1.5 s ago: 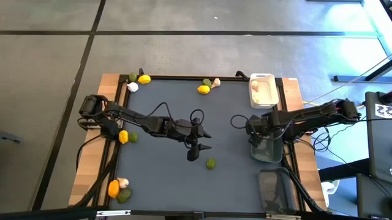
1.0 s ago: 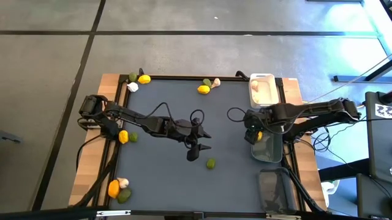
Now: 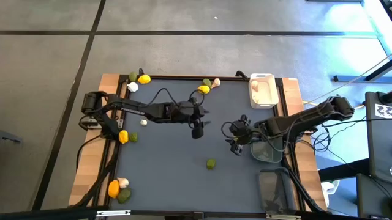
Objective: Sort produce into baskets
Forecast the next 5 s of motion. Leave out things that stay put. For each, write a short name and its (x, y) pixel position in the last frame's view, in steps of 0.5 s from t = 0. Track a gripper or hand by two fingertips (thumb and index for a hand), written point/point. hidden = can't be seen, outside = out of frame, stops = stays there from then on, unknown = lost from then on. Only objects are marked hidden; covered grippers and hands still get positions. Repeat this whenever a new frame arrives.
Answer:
yellow lemon: (203, 90) (203, 90) (203, 90) (203, 90) (203, 90) (204, 90) (204, 90) (206, 90) (207, 91) (209, 93) (214, 100)
human hand: outside outside outside (171, 210)/(176, 212) (175, 204)/(181, 207) (178, 199)/(185, 202) (178, 200)/(186, 203) (179, 202)/(187, 204) (179, 204)/(187, 206) (179, 207)/(187, 210) outside
robot's left gripper: (210, 113)/(211, 122) (204, 94)/(207, 102) (200, 89)/(203, 97) (198, 83)/(201, 90) (202, 75)/(206, 82) (203, 79)/(206, 86) (203, 86)/(204, 93) (202, 88)/(204, 94) (203, 90)/(204, 94) (205, 92)/(206, 96) (210, 98)/(211, 103)

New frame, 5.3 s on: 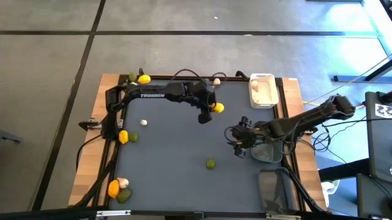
yellow lemon: (217, 108) (223, 118) (229, 129) (234, 138) (234, 138) (235, 139) (247, 140) (258, 141) (260, 142) stops
robot's left gripper: (213, 106)/(214, 111) (220, 120)/(220, 126) (226, 132)/(226, 138) (230, 135)/(229, 141) (231, 135)/(230, 141) (231, 133)/(230, 143) (221, 136)/(219, 145) stops
robot's right gripper: (228, 143)/(231, 132) (243, 148)/(245, 136) (239, 141)/(243, 129) (232, 146)/(235, 132) (232, 143)/(233, 136) (233, 145)/(234, 137) (246, 150)/(247, 142) (260, 148)/(263, 141) (259, 149)/(261, 142) stops

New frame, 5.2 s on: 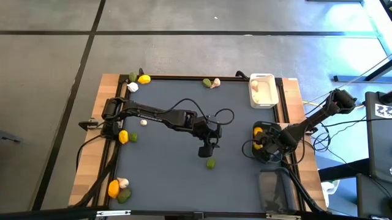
green lime: (211, 163) (211, 163) (211, 163) (210, 163) (209, 165) (210, 163) (211, 158) (215, 154) hidden hidden hidden
robot's left gripper: (220, 137)/(219, 147) (217, 145)/(214, 154) (213, 154)/(208, 163) (213, 161)/(207, 168) (211, 164)/(208, 168) (210, 162)/(209, 164) (212, 156)/(211, 158) (215, 151)/(215, 153) (226, 141)/(225, 143) (230, 143)/(230, 145) (231, 144)/(231, 146)
robot's right gripper: (257, 151)/(262, 142) (255, 150)/(259, 141) (252, 150)/(256, 140) (251, 149)/(255, 139) (250, 149)/(254, 139) (250, 149)/(254, 139) (248, 149)/(252, 139) (244, 149)/(247, 139) (234, 156)/(236, 145) (230, 151)/(234, 140) (228, 153)/(230, 142)

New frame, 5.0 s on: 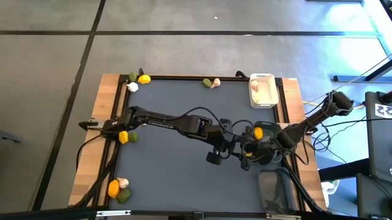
green lime: hidden hidden (246, 165) (256, 174) (270, 183) hidden hidden hidden (275, 183) stops
dark gray basket: (276, 191) (276, 191) (276, 191) (276, 191) (276, 191) (276, 191) (275, 188) (273, 186) stops
robot's left gripper: (231, 144)/(231, 146) (232, 145)/(231, 149) (220, 146)/(217, 154) (213, 151)/(210, 159) (213, 151)/(210, 159) (213, 151)/(210, 159) (213, 150)/(210, 158) (215, 151)/(213, 159) (198, 153)/(196, 161) (186, 142)/(186, 150) (182, 129)/(183, 138)
robot's right gripper: (228, 153)/(230, 142) (229, 153)/(230, 146) (236, 164)/(236, 156) (256, 179)/(256, 172) (272, 189)/(273, 182) (275, 186)/(277, 179) (275, 183)/(278, 175) (277, 189)/(281, 178) (263, 185)/(265, 173) (253, 176)/(256, 164) (252, 177)/(255, 164)

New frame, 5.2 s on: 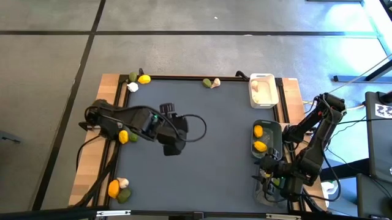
small white garlic bulb: hidden hidden hidden hidden (143, 122) hidden hidden hidden (177, 120) (191, 125) (207, 137)
robot's left gripper: (180, 123)/(181, 132) (154, 108)/(158, 116) (147, 113)/(151, 119) (142, 116)/(147, 120) (140, 118)/(146, 122) (141, 121)/(146, 125) (143, 122)/(144, 123) (147, 123)/(147, 123) (163, 120)/(163, 120) (190, 125)/(191, 125) (205, 138)/(205, 139)
robot's right gripper: (252, 177)/(255, 164) (252, 176)/(254, 163) (249, 173)/(252, 159) (249, 172)/(252, 159) (249, 173)/(252, 159) (249, 172)/(251, 159) (249, 172)/(251, 159) (250, 173)/(252, 160) (250, 174)/(253, 160) (249, 173)/(252, 160) (240, 170)/(242, 156)

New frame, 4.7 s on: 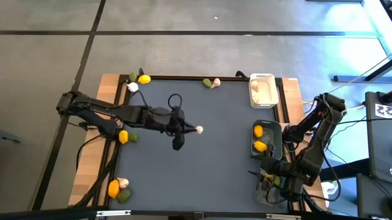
small white garlic bulb: (199, 130) (212, 142) (218, 148) (221, 149) (221, 149) (220, 149) (230, 137) (242, 113) hidden hidden hidden
robot's left gripper: (196, 129)/(196, 130) (209, 142)/(209, 142) (216, 149)/(216, 149) (217, 149)/(217, 149) (217, 149)/(217, 149) (217, 146)/(217, 150) (213, 147)/(213, 153) stops
robot's right gripper: (248, 171)/(250, 158) (234, 167)/(236, 153) (224, 159)/(225, 145) (218, 156)/(219, 142) (218, 152)/(219, 146) (219, 151)/(219, 146) (229, 140)/(230, 135) (242, 114)/(244, 109) (250, 96)/(253, 92) (257, 87)/(260, 85) (257, 93)/(260, 91)

